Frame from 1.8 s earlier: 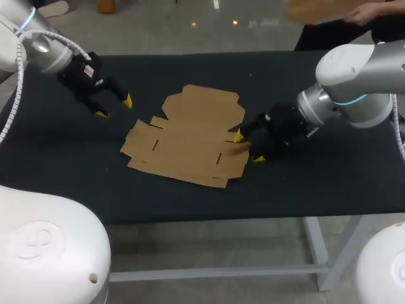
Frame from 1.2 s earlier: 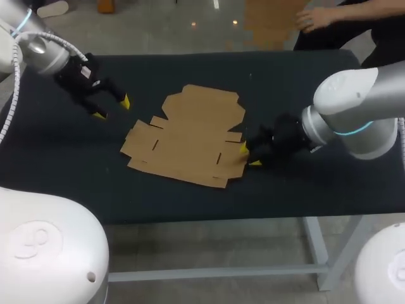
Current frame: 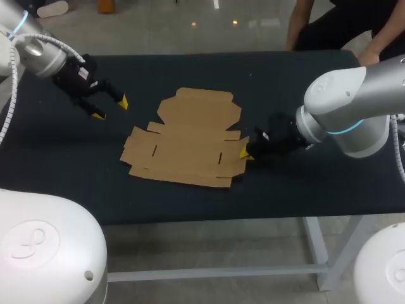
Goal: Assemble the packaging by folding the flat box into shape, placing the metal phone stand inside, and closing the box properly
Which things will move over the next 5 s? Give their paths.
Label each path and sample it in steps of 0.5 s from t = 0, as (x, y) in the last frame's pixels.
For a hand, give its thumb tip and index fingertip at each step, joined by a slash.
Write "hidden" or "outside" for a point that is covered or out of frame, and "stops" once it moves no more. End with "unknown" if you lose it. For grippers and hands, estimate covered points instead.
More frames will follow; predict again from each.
flat brown cardboard box: (189, 140) (190, 142) (189, 141) (188, 141) (187, 141) (187, 141) (187, 141) (187, 141) (187, 141) (186, 138) (175, 130)
white stick with blue tip: hidden hidden hidden hidden hidden (287, 43) (273, 22) (282, 27) (318, 37) (294, 53) (230, 33)
hand on the left: outside outside outside outside outside outside (327, 5)/(329, 10) (334, 9)/(332, 15) outside (304, 27)/(315, 32) outside
robot's right gripper: (246, 156) (250, 153) (252, 151) (249, 152) (248, 151) (251, 148) (268, 137) (280, 117) (281, 110) stops

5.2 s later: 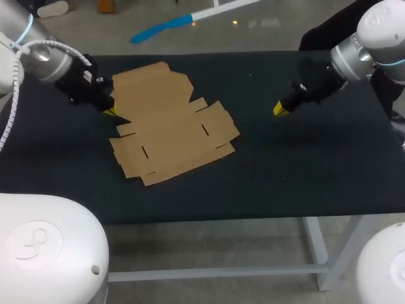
flat brown cardboard box: (168, 126) (168, 130) (168, 133) (168, 133) (168, 133) (168, 133) (168, 133) (168, 134) (168, 135) (175, 134) (182, 134)
spare white and brown cardboard box: hidden hidden hidden hidden hidden hidden (373, 13) (368, 13) (366, 13) (364, 11) (369, 12)
robot's left gripper: (112, 110) (111, 120) (107, 122) (104, 123) (103, 126) (102, 128) (100, 130) stops
robot's right gripper: (280, 112) (276, 113) (275, 109) (264, 101) (249, 95) (234, 98) (223, 106) (217, 114) (215, 118) (226, 119) (235, 124)

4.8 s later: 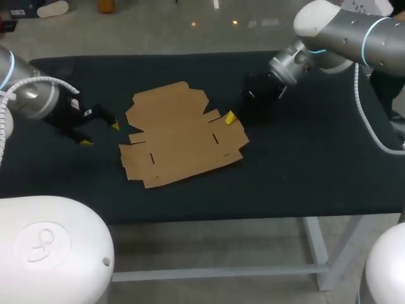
flat brown cardboard box: (179, 136) (187, 131) (187, 133) (187, 133) (187, 133) (185, 135) (184, 140) (186, 144) (190, 145) stops
spare white and brown cardboard box: (367, 10) (372, 14) (373, 15) (367, 15) (360, 15) (364, 12) (379, 15) (386, 18) (387, 19) (394, 6) (360, 6)
hand on the right: outside outside (395, 27)/(397, 34) (392, 20)/(394, 27) (390, 13)/(391, 20) outside outside outside (376, 5)/(381, 11) outside outside
robot's left gripper: (101, 132) (100, 132) (101, 132) (105, 132) (108, 131) (108, 132) (108, 132) (109, 132) (113, 132) stops
robot's right gripper: (231, 122) (240, 125) (244, 125) (245, 123) (243, 128) (239, 129) (242, 139) (244, 146) (249, 148) (249, 146) (247, 145)

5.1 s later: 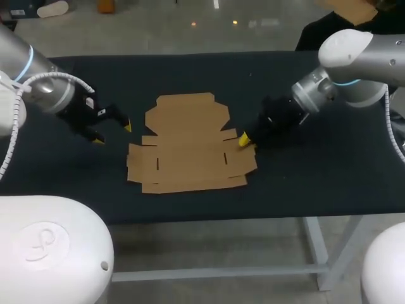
white stick with blue tip: hidden hidden hidden hidden hidden hidden hidden hidden hidden (290, 46) (254, 7)
spare white and brown cardboard box: (351, 6) (324, 21) hidden hidden hidden hidden hidden hidden hidden hidden (332, 11)
hand on the left: outside (278, 5)/(282, 14) (277, 19)/(278, 26) (275, 43)/(271, 47) outside outside outside outside outside (297, 32)/(301, 34) outside
robot's left gripper: (113, 133) (113, 133) (115, 132) (115, 132) (115, 133) (114, 132) (113, 123) (113, 120) (117, 120) (118, 121) (122, 126)
robot's right gripper: (247, 145) (246, 144) (247, 143) (246, 146) (248, 148) (252, 145) (267, 118) (265, 107) (261, 107) (259, 110) (251, 117)

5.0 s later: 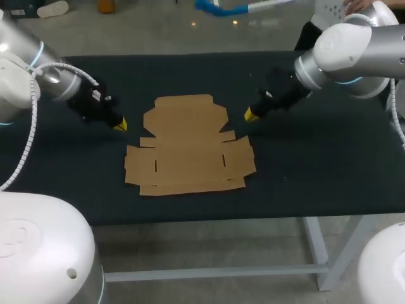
white stick with blue tip: (254, 7) hidden hidden hidden hidden hidden (291, 1) hidden hidden hidden hidden
spare white and brown cardboard box: (332, 11) (367, 8) (361, 9) (356, 13) (352, 17) (355, 18) (360, 18) (371, 14) (387, 8) (372, 7) (357, 6)
hand on the right: (345, 3)/(347, 13) outside (363, 26)/(369, 31) (357, 31)/(363, 36) (351, 35)/(356, 41) (355, 34)/(360, 41) (362, 31)/(366, 41) outside outside outside outside
robot's left gripper: (122, 126) (123, 133) (124, 135) (127, 137) (127, 138) (129, 138) (132, 139) (130, 139) (130, 140) (133, 140) (136, 140)
robot's right gripper: (251, 117) (251, 123) (250, 125) (245, 129) (244, 130) (243, 132) (242, 132) (239, 132) (238, 133) stops

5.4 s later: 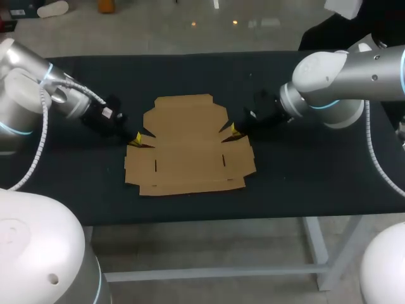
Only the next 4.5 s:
spare white and brown cardboard box: (344, 5) (342, 5) (354, 4) (364, 4) (368, 5) (372, 6) (371, 6) (369, 7) stops
robot's left gripper: (138, 141) (140, 140) (142, 138) (146, 138) (150, 137) (153, 136) (156, 137) (159, 138) (161, 137) (163, 137)
robot's right gripper: (234, 133) (232, 132) (230, 132) (226, 130) (225, 132) (224, 132) (223, 131) (221, 133) (220, 134) (218, 136)

